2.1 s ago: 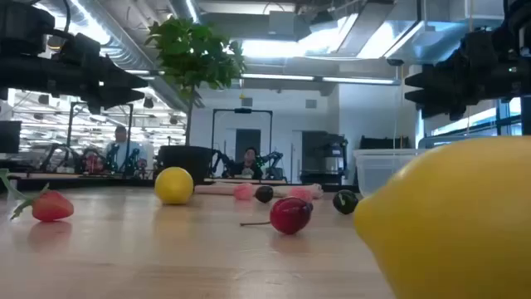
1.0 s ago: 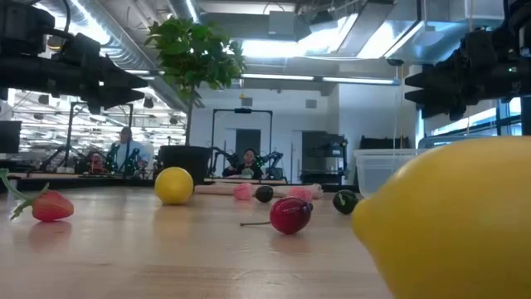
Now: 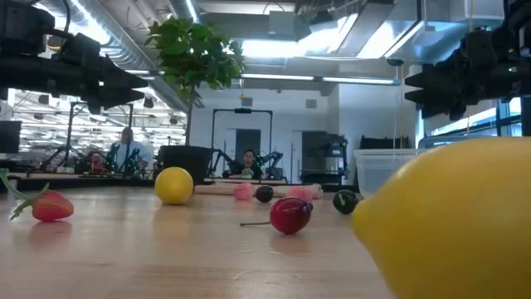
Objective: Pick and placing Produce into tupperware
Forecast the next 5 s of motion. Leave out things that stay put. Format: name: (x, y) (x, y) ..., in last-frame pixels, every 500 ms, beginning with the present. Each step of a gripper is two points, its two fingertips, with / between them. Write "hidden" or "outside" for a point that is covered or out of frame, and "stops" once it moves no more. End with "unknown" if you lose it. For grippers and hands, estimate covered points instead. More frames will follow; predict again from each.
robot's left gripper: (145, 95)/(148, 85) (145, 95)/(148, 85) (145, 95)/(148, 85) (145, 95)/(148, 85) (144, 96)/(148, 86) (144, 96)/(148, 87) (144, 96)/(148, 87) (144, 96)/(148, 87) (144, 96)/(148, 87) (149, 77)/(141, 62) (153, 73)/(143, 59)
robot's right gripper: (405, 83)/(405, 96) (405, 75)/(405, 90) (405, 75)/(405, 93) (405, 72)/(405, 94) (406, 70)/(405, 90) (405, 72)/(405, 92) (414, 25)/(411, 44) outside/(395, 11) (385, 12)/(383, 29) (379, 32)/(382, 52) (414, 67)/(432, 78)

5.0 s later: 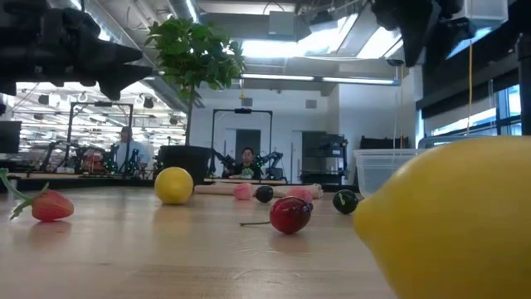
small dark berry: hidden hidden hidden hidden hidden hidden hidden (425, 130) (396, 126) (379, 123) hidden
robot's left gripper: (153, 73)/(143, 59) (159, 94)/(153, 82) (161, 84)/(155, 70) (161, 83)/(155, 68) (161, 84)/(155, 68) (161, 83)/(155, 69) (161, 84)/(155, 69) (161, 83)/(155, 69) (160, 90)/(154, 75) stops
robot's right gripper: (414, 67)/(432, 78) (450, 82)/(473, 86) (495, 140)/(519, 141) (500, 201)/(524, 201) (485, 214)/(506, 215) (492, 215)/(502, 215) (478, 187)/(487, 188) (399, 106)/(407, 106) (378, 113)/(385, 114) (384, 156)/(391, 156) (405, 184)/(413, 184)

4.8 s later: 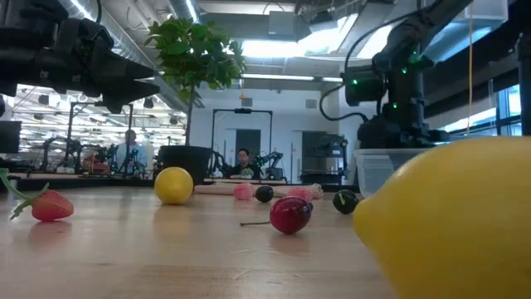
robot's left gripper: (160, 91)/(154, 77) (160, 92)/(155, 78) (160, 92)/(155, 78) (160, 92)/(155, 78) (160, 92)/(155, 79) (157, 106)/(152, 93) stops
robot's right gripper: (403, 183)/(411, 183) (404, 184)/(414, 184) (398, 177)/(409, 177) (368, 86)/(377, 93) (384, 87)/(394, 99) (412, 98)/(422, 111) (427, 128)/(436, 134) (470, 189)/(479, 182) (474, 209)/(486, 200) (479, 222)/(489, 213) (483, 220)/(486, 215)

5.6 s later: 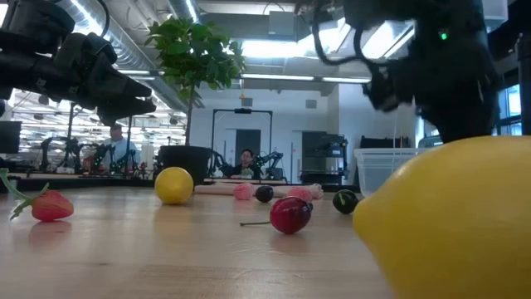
robot's right gripper: (466, 176)/(470, 174) (414, 100)/(424, 102) (380, 140)/(389, 141) (380, 167)/(390, 166) (377, 167)/(392, 166) (389, 99)/(408, 103) outside outside outside outside outside

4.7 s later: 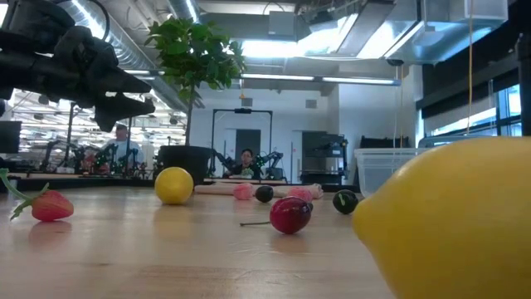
red strawberry: hidden hidden (497, 83) (386, 67) (382, 117) (397, 141) hidden hidden hidden hidden hidden
robot's right gripper: outside outside (455, 70)/(473, 78) (375, 75)/(388, 80) (376, 128)/(390, 128) (386, 159)/(400, 159) (398, 176)/(415, 176) (391, 165)/(410, 165) (386, 82)/(402, 90) (529, 98)/outside outside

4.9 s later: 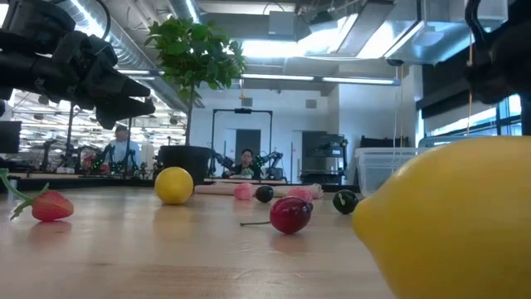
small pink berry: hidden hidden hidden hidden (414, 81) (392, 135) hidden hidden hidden hidden hidden
robot's left gripper: (155, 111)/(150, 97) (155, 112)/(150, 97) (155, 113)/(150, 98) (155, 112)/(150, 97) (156, 112)/(154, 101) (156, 113)/(155, 102) (156, 112)/(154, 103) (156, 112)/(154, 103) (156, 112)/(154, 103) (155, 115)/(153, 106) (151, 126)/(149, 117)
robot's right gripper: outside outside outside (516, 150)/(524, 152) (407, 89)/(414, 90) (379, 151)/(385, 151) (385, 163)/(395, 164) (377, 160)/(398, 162) (325, 59)/(339, 77) (375, 45)/(371, 66) (427, 140)/(413, 144)

